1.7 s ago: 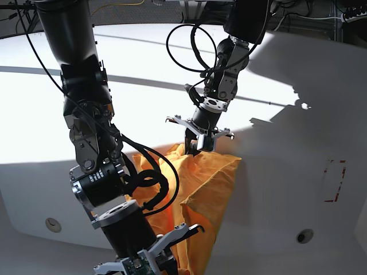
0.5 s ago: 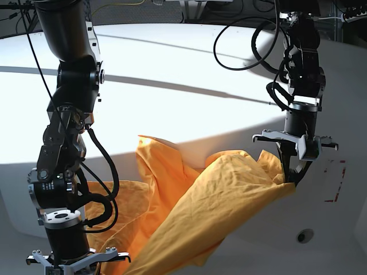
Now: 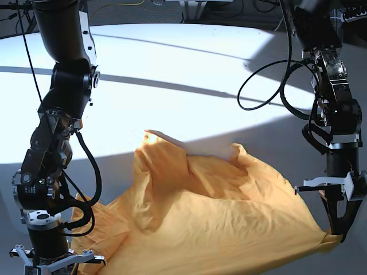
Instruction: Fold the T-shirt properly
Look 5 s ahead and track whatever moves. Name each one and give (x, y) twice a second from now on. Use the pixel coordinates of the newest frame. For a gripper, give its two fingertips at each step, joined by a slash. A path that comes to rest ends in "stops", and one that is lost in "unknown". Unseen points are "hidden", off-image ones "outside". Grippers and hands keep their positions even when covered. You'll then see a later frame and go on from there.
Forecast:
orange T-shirt: (198, 221) (179, 199) (161, 178) (165, 165) (169, 154) (168, 152) (167, 150) (166, 149) (165, 150) (168, 152) (174, 154)
robot's left gripper: (343, 239)/(342, 239) (330, 255)/(329, 255) (269, 216)/(268, 216) (230, 151)/(229, 151) (230, 113)/(213, 104) (276, 128)/(245, 120) (314, 144)/(290, 150) (295, 136)/(274, 143) (278, 138)/(256, 143) (265, 143)/(264, 143) (268, 145)/(268, 145)
robot's right gripper: outside (46, 273)/(44, 273) (43, 210)/(42, 210) (50, 191)/(49, 191) (50, 191)/(49, 191) (57, 191)/(56, 191) (58, 190)/(57, 190) (58, 190)/(57, 190) (57, 194)/(56, 193) stops

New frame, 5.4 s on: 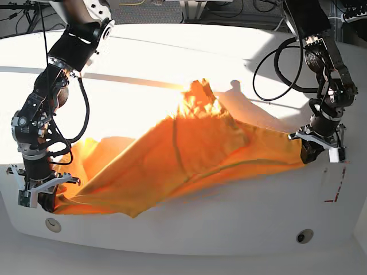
orange T-shirt: (178, 156) (196, 191) (215, 226) (206, 225) (198, 225) (204, 178) (209, 131) (209, 124) (210, 121) stops
robot's left gripper: (304, 163)/(303, 163) (347, 195)/(346, 196) outside outside (365, 229)/(365, 229) (352, 145)/(351, 145) (345, 100)/(345, 100) (346, 86)/(342, 86) (360, 91)/(340, 89) (366, 119)/(346, 118) (352, 152)/(331, 149)
robot's right gripper: (50, 208)/(49, 208) (50, 247)/(49, 247) outside outside (44, 259)/(42, 259) (71, 171)/(70, 171) (82, 125)/(81, 125) (91, 97)/(90, 97) (100, 82)/(98, 82) (116, 80)/(92, 81) (87, 113)/(64, 108)

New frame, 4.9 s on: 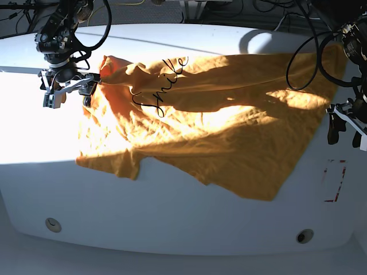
orange T-shirt: (210, 119) (210, 119) (210, 119) (210, 119) (210, 119) (210, 119) (210, 119) (211, 119) (212, 117) (218, 127) (215, 159)
robot's left gripper: (353, 149)/(332, 147) (338, 155)/(316, 151) (339, 162)/(318, 160) (339, 169)/(319, 169) (325, 177)/(308, 179) (305, 173)/(290, 179) (277, 181)/(260, 184) (262, 180)/(258, 181) (268, 176)/(267, 176) (308, 187)/(307, 187) (335, 219)/(334, 219)
robot's right gripper: (94, 106)/(71, 103) (89, 111)/(69, 104) (104, 109)/(85, 102) (104, 113)/(97, 110) (100, 111)/(99, 110) (101, 113)/(101, 113) (102, 113)/(101, 113) (101, 113)/(101, 113) (95, 120)/(94, 120) (81, 137)/(80, 137) (58, 180)/(57, 180)

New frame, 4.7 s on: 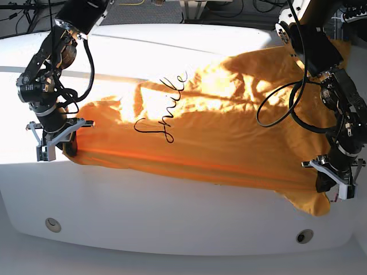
orange T-shirt: (221, 131) (212, 178) (203, 225) (199, 251) (190, 240) (184, 206) (186, 159) (192, 146) (197, 133) (198, 127) (198, 122)
robot's left gripper: (321, 193)/(320, 193) (347, 243)/(346, 243) outside outside outside (334, 256)/(332, 256) (329, 178)/(328, 178) (323, 126)/(323, 127) (319, 100)/(319, 100) (318, 91)/(317, 91) (333, 82)/(312, 80)
robot's right gripper: (71, 150)/(71, 150) (52, 204)/(51, 204) outside outside outside (30, 209)/(29, 209) (54, 147)/(53, 147) (71, 109)/(70, 110) (79, 87)/(78, 87) (81, 82)/(80, 82) (89, 66)/(63, 75)

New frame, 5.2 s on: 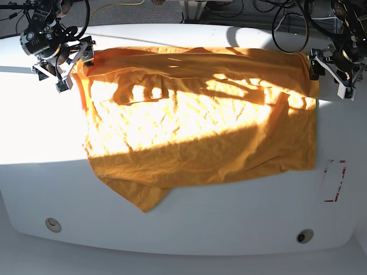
orange T-shirt: (198, 120) (198, 119) (198, 119) (199, 118) (201, 116) (205, 106) (204, 102) stops
robot's left gripper: (335, 88)/(314, 85) (341, 113)/(319, 111) (312, 100)/(291, 97) (317, 75)/(297, 73) (323, 75)/(303, 73) (327, 62)/(307, 58) (331, 67)/(311, 62) (335, 97)/(313, 91) (347, 143)/(325, 142) (351, 159)/(330, 161) (348, 151)/(327, 152)
robot's right gripper: (90, 68)/(64, 77) (86, 88)/(59, 95) (84, 89)/(58, 94) (94, 73)/(69, 77) (97, 68)/(81, 69) (92, 58)/(89, 58) (93, 51)/(81, 53) (93, 71)/(69, 76) (95, 124)/(72, 129) (103, 166)/(83, 167) (117, 177)/(98, 175)

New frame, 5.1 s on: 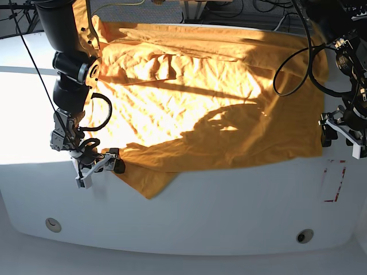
orange T-shirt: (204, 101) (204, 101) (204, 101) (203, 101) (203, 101) (203, 101) (204, 102) (204, 101) (202, 90) (203, 80) (204, 73)
robot's left gripper: (347, 150)/(326, 151) (347, 148)/(327, 150) (348, 149)/(330, 154) (334, 149)/(316, 156) (322, 155)/(306, 159) (309, 159)/(308, 160) (323, 174)/(322, 174) (323, 176)/(322, 176) (318, 153)/(317, 153) (323, 134)/(322, 134) (322, 122)/(321, 122)
robot's right gripper: (120, 173)/(101, 172) (129, 173)/(113, 172) (123, 169)/(121, 169) (122, 168)/(121, 168) (121, 166)/(119, 166) (116, 168)/(114, 168) (101, 178)/(100, 178) (87, 170)/(85, 170) (76, 141)/(74, 142) (87, 106)/(85, 107) (96, 83)/(94, 83)

